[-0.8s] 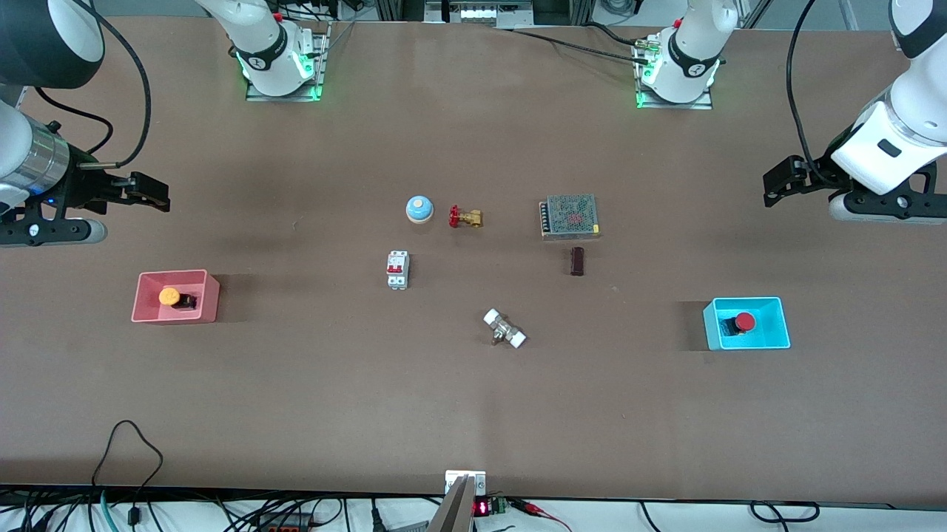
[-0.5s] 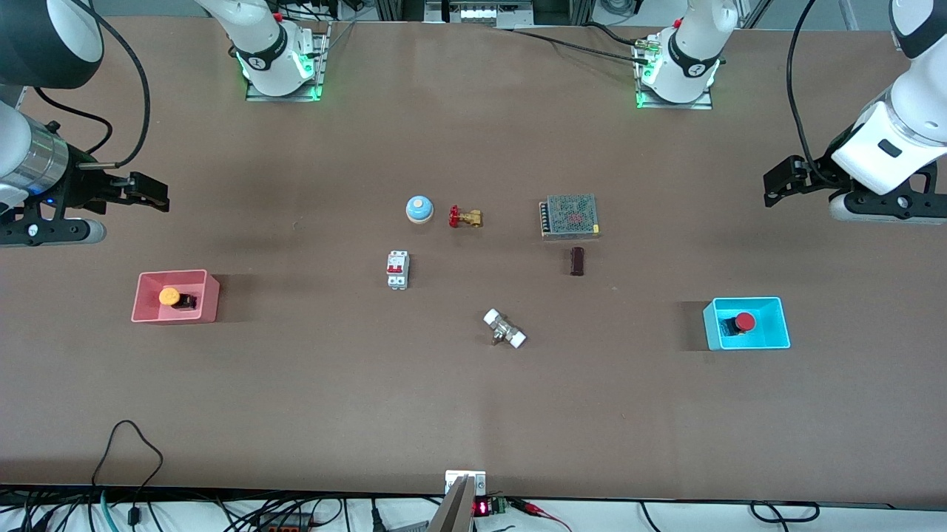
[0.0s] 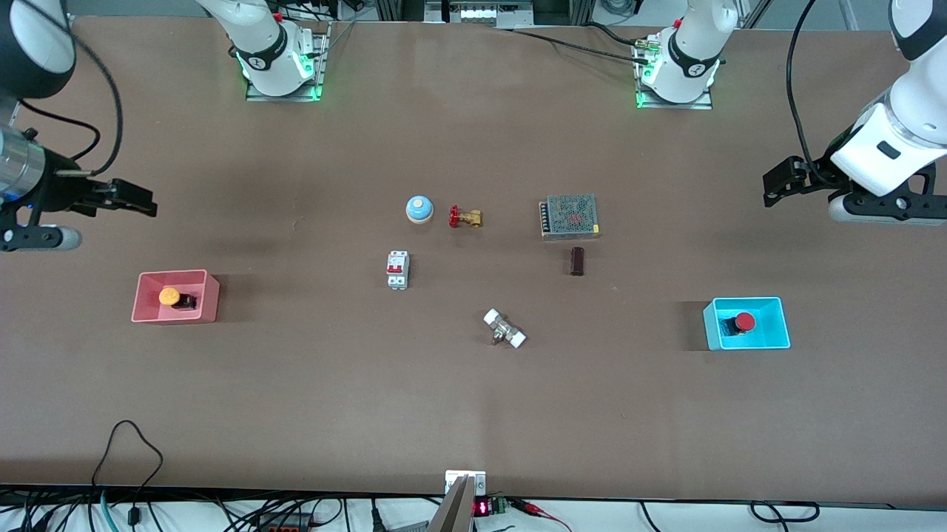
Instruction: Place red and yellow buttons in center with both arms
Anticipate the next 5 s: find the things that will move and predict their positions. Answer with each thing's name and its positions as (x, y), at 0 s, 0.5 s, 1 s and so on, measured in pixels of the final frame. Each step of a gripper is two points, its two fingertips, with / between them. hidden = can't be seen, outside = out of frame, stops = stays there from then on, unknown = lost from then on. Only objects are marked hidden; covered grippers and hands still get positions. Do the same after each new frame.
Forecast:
yellow push button: (176, 299) (176, 299) (176, 299) (176, 299) (176, 299) (176, 299) (176, 299) (175, 298) (178, 287) (224, 268) (292, 274)
red push button: (740, 322) (740, 322) (740, 322) (740, 322) (740, 322) (740, 322) (745, 320) (715, 301) (607, 290) (569, 305) hidden
robot's left gripper: (767, 202)/(826, 205) (743, 227)/(796, 229) (748, 311)/(794, 308) (734, 325)/(776, 323) (725, 324)/(764, 323) (726, 327)/(754, 325) (738, 325)/(753, 325) (720, 303)/(738, 303) (600, 292)/(616, 292) (567, 311)/(581, 310) (558, 313)/(593, 311)
robot's right gripper: (97, 211)/(152, 211) (102, 245)/(155, 247) (121, 280)/(167, 280) (130, 298)/(176, 295) (141, 304)/(184, 301) (155, 304)/(196, 300) (157, 300)/(196, 297) (170, 300)/(188, 298) (164, 290)/(182, 288) (221, 268)/(240, 267) (286, 277)/(303, 276)

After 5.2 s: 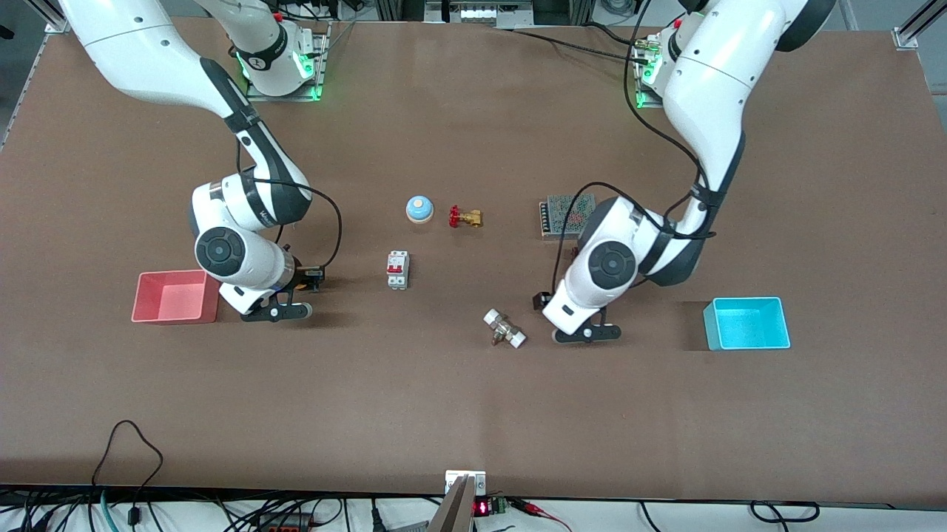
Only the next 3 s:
robot's left gripper: (544, 307)/(583, 304) (555, 294)/(599, 292) (639, 278)/(692, 276) (727, 233)/(788, 235) (755, 216)/(814, 220) (752, 206)/(809, 209) (757, 207)/(814, 210)
robot's right gripper: (296, 282)/(313, 281) (296, 283)/(317, 282) (279, 289)/(319, 288) (184, 281)/(229, 285) (88, 225)/(143, 229) (89, 209)/(148, 211) (92, 203)/(151, 205)

